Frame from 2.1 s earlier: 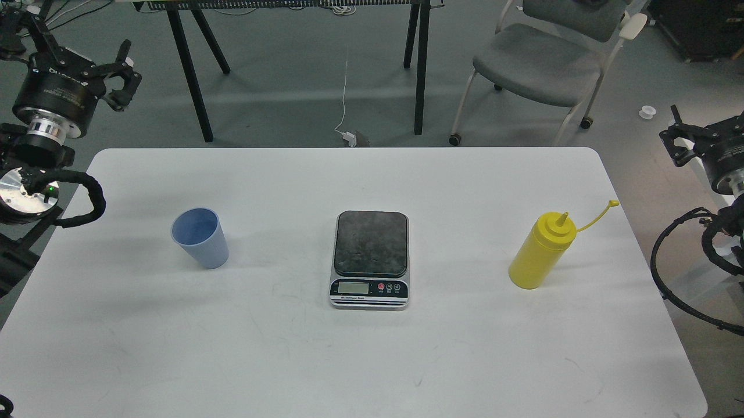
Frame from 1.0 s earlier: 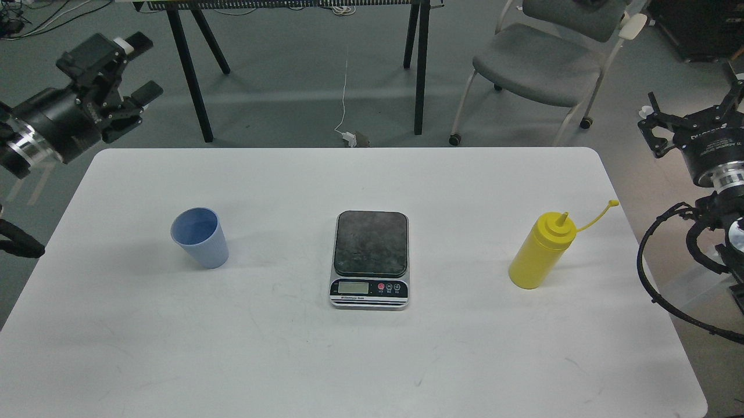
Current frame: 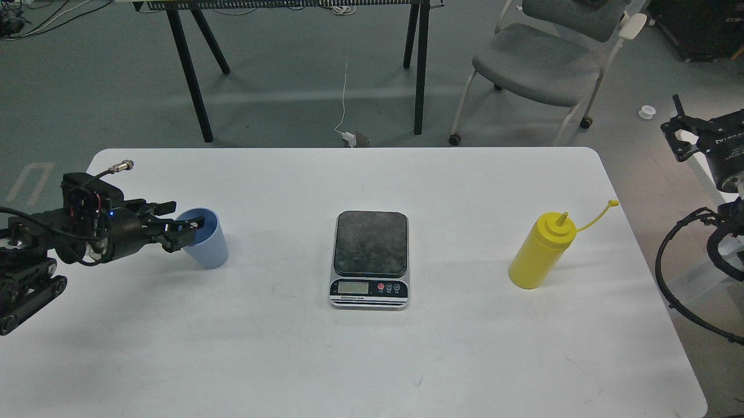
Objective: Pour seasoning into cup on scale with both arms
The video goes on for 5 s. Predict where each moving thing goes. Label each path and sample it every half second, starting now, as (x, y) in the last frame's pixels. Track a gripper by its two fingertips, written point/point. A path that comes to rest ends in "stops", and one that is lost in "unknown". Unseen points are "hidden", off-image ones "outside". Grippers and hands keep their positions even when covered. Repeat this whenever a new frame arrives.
blue plastic cup: (200, 238) (207, 232) (295, 226) (400, 223) (385, 225) (374, 222) stops
robot's left gripper: (198, 220)/(181, 211) (190, 212)/(189, 211) (244, 160)/(243, 159) (396, 198)/(395, 197) (378, 201)/(377, 199) (375, 208)/(359, 190) (379, 155)/(347, 143) outside/(345, 31) outside outside/(238, 11) outside/(240, 10)
robot's right gripper: outside/(681, 96) outside/(686, 105) outside/(720, 105) outside outside outside outside outside/(733, 180) (727, 234)/(661, 254) (628, 256)/(573, 271) (583, 248)/(532, 262)

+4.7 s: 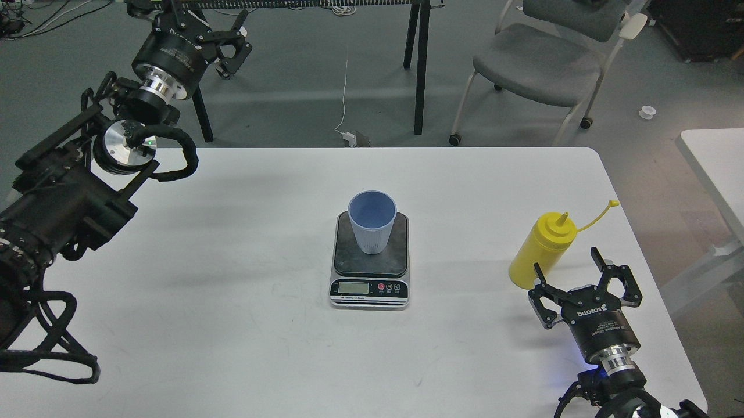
yellow squeeze bottle: (542, 250) (542, 250) (549, 241) (576, 154) (525, 77) (441, 94) (382, 134) (428, 110) (510, 112) (537, 170) (554, 227)
robot's left gripper: outside/(242, 12) outside/(239, 11) outside/(235, 8) outside/(221, 2) outside/(187, 28) outside/(189, 32) (126, 1)/(187, 37) (124, 3)/(185, 40) (140, 1)/(199, 38) stops
robot's right gripper: (593, 250)/(541, 264) (577, 251)/(528, 262) (552, 226)/(527, 232) (595, 148)/(568, 161) (518, 45)/(511, 67) (391, 112)/(405, 113) (355, 151)/(371, 147) (373, 129)/(389, 125) (504, 97)/(502, 116) (541, 159)/(520, 177) (560, 211)/(536, 222)

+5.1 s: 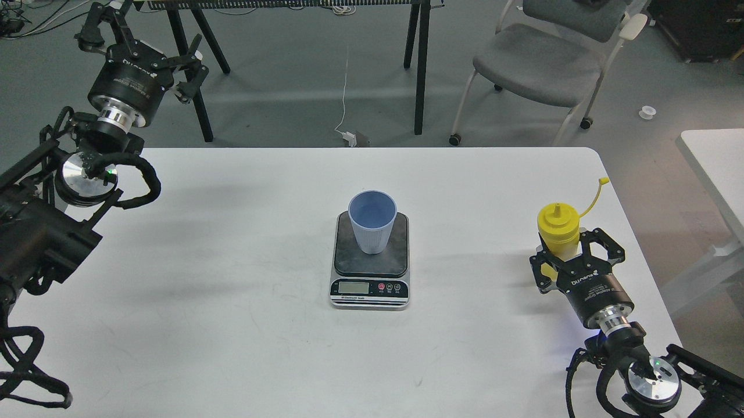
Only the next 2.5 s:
yellow squeeze bottle: (558, 239) (567, 247) (576, 254) (581, 258) stops
robot's left gripper: outside/(196, 36) outside/(196, 33) outside/(198, 34) outside/(195, 31) outside/(184, 23) outside/(176, 21)
robot's right gripper: (567, 221)/(541, 232) (579, 233)/(534, 251) (607, 253)/(557, 267) (653, 282)/(599, 301) outside outside/(723, 52)

